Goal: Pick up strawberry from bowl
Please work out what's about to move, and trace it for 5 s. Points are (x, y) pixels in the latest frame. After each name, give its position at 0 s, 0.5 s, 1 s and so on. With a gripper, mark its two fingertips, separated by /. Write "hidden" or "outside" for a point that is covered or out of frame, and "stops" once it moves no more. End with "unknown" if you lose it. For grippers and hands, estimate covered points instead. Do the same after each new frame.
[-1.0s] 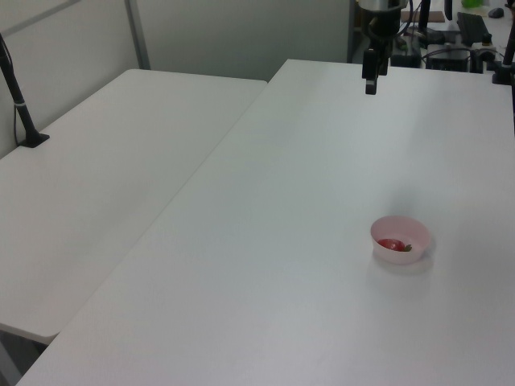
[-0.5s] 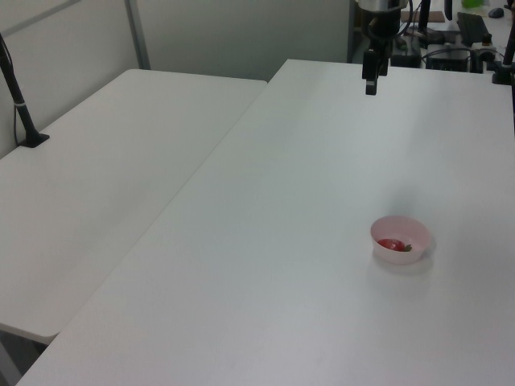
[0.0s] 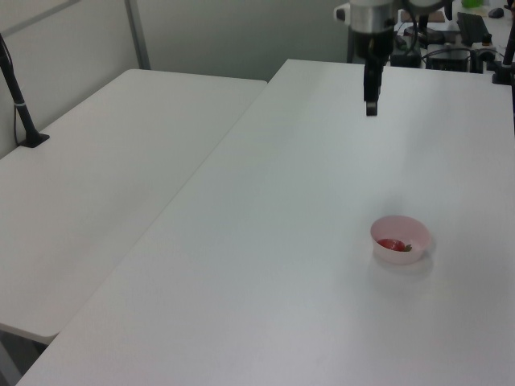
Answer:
red strawberry: (393, 246) (393, 246) (393, 246) (392, 246) (391, 247) (391, 245) (392, 235) (387, 206) (368, 162) (344, 141) (336, 159)
pink bowl: (400, 239) (400, 239) (400, 239) (399, 237) (397, 232) (396, 228) (398, 226) (400, 229) stops
gripper: (375, 98)/(373, 117) (386, 161)/(397, 182) (389, 192)/(400, 212) (395, 224)/(408, 247) (393, 236)/(404, 257) (392, 237)/(401, 257) (392, 238)/(397, 249) (387, 210)/(391, 220) (364, 155)/(366, 162) (341, 143)/(341, 150) (332, 147)/(331, 160)

